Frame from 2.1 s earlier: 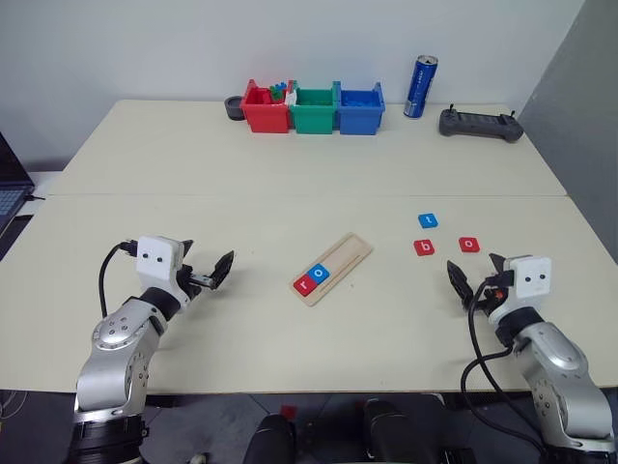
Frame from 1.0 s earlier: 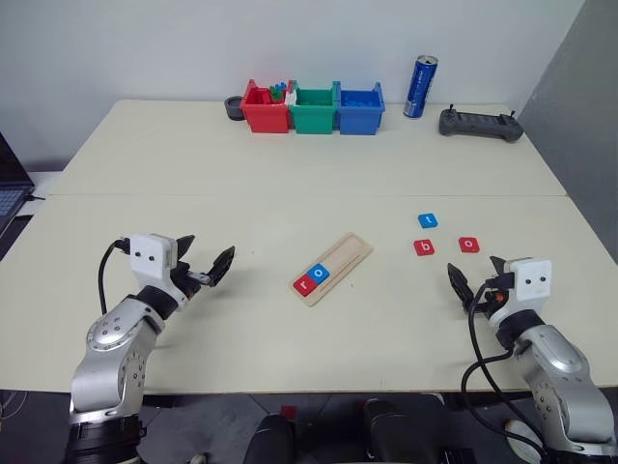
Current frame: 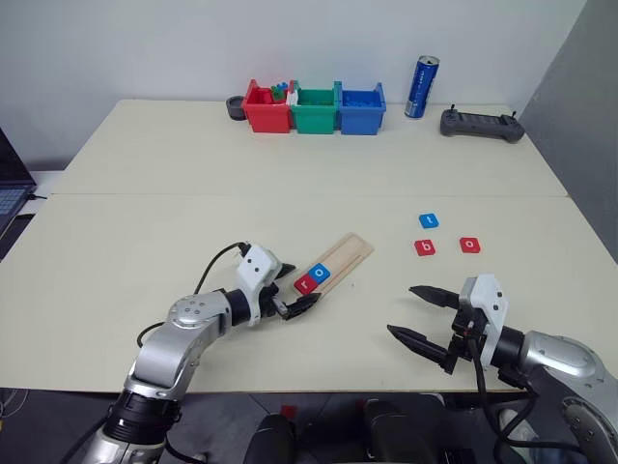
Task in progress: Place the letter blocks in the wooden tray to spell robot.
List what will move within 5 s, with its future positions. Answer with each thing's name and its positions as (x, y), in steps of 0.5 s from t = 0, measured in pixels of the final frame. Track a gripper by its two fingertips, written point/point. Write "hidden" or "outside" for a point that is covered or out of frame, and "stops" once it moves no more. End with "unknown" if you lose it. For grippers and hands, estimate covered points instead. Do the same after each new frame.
wooden tray: (331, 269) (331, 269) (334, 268) (334, 269) (336, 282) (342, 311) (342, 315) stops
red letter r block: (305, 285) (305, 285) (308, 285) (307, 284) (305, 289) (303, 308) (303, 309) (302, 310) stops
blue letter o block: (319, 274) (319, 274) (321, 274) (321, 273) (322, 282) (325, 307) (325, 310) stops
left gripper: (296, 267)/(322, 294) (299, 268)/(324, 295) (304, 270)/(332, 297) (305, 271)/(331, 294) (307, 277)/(322, 304) (314, 293)/(314, 330) (314, 292)/(311, 333) (309, 292)/(305, 336) (289, 288)/(286, 332) (280, 250)/(286, 291) (289, 246)/(295, 289)
right gripper: (386, 326)/(408, 289) (384, 337)/(407, 300) (377, 340)/(399, 300) (372, 339)/(393, 297) (377, 341)/(396, 296) (398, 356)/(414, 310) (414, 347)/(433, 303) (421, 338)/(441, 295) (419, 330)/(440, 289) (424, 300)/(452, 267) (449, 269)/(487, 251)

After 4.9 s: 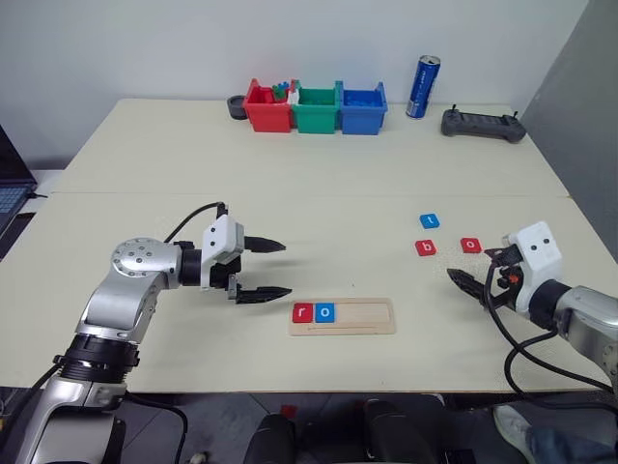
red letter b block: (424, 247) (424, 247) (424, 247) (424, 247) (424, 247) (432, 281) (435, 298) (435, 298) (432, 299) (411, 302) (351, 305)
left gripper: (287, 247)/(293, 290) (292, 244)/(299, 286) (296, 241)/(304, 283) (284, 258)/(288, 303) (288, 287)/(281, 337) (297, 291)/(286, 342) (302, 295)/(289, 347) (301, 298)/(289, 350) (295, 303)/(283, 354) (286, 311)/(273, 362) (283, 309)/(272, 359)
right gripper: (447, 269)/(484, 250) (445, 267)/(482, 248) (439, 266)/(477, 245) (404, 258)/(432, 241) (412, 249)/(432, 240) (420, 284)/(441, 274) (421, 291)/(450, 282) (418, 279)/(452, 262) (421, 312)/(435, 283) (406, 311)/(412, 291) (348, 316)/(350, 294)

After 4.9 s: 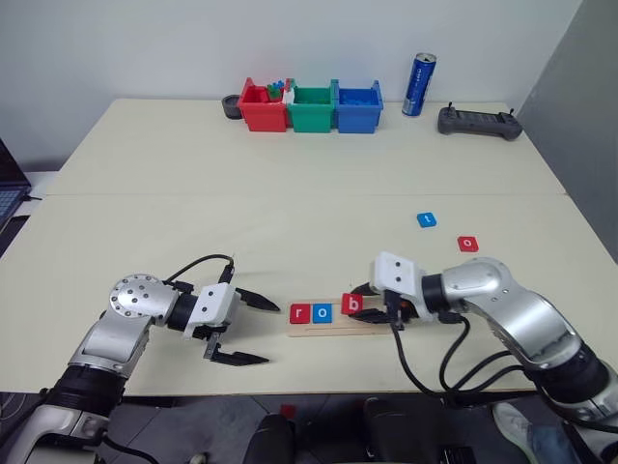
red letter o block: (467, 244) (469, 245) (469, 245) (469, 245) hidden (467, 244) (465, 251) (465, 264) (438, 299) (429, 307) (428, 306)
left gripper: (281, 310)/(269, 361) (291, 304)/(280, 355) (299, 294)/(292, 345) (297, 293)/(289, 344) (294, 290)/(288, 341) stops
right gripper: (349, 315)/(351, 293) (345, 320)/(347, 298) (343, 322)/(346, 299) (340, 326)/(342, 283) (403, 275)/(431, 249) (445, 249)/(475, 238) (451, 254)/(476, 245) (453, 268)/(474, 258) (425, 302)/(448, 293) (415, 281)/(448, 276) (420, 318)/(438, 287)

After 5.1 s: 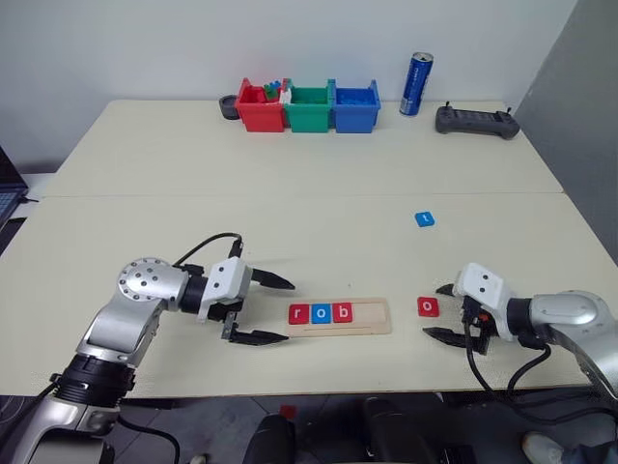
red letter o block: (428, 306) (426, 310) (371, 311) (367, 312) (368, 312) (368, 312) (368, 312) (356, 311) (352, 310) stops
blue letter t block: (426, 219) (426, 219) (426, 219) (426, 219) (426, 219) (426, 219) (426, 219) (426, 219) (426, 219) (426, 219) (425, 252)
right gripper: (422, 329)/(435, 291) (421, 320)/(426, 300) (367, 322)/(370, 299) (362, 323)/(364, 301) (361, 330)/(363, 285) (379, 323)/(380, 311) (378, 314)/(379, 310) (365, 311)/(366, 307) (372, 271)/(375, 263) (408, 218)/(435, 207) (410, 254)/(434, 244)

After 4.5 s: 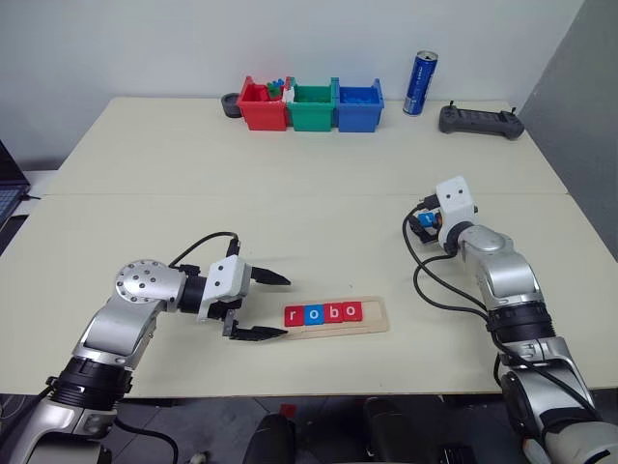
blue letter t block: (426, 219) (425, 252) (423, 285) (427, 293) (428, 293) (429, 293) (413, 297) (378, 312) (374, 309) stops
right gripper: (408, 218)/(435, 207) (410, 254)/(434, 244) (412, 290)/(434, 281) (415, 300)/(438, 283) (418, 303)/(438, 275) (416, 313)/(430, 278) (407, 307)/(414, 287) (375, 323)/(376, 300) (371, 323)/(371, 294) (379, 318)/(380, 290) (380, 309)/(381, 301)

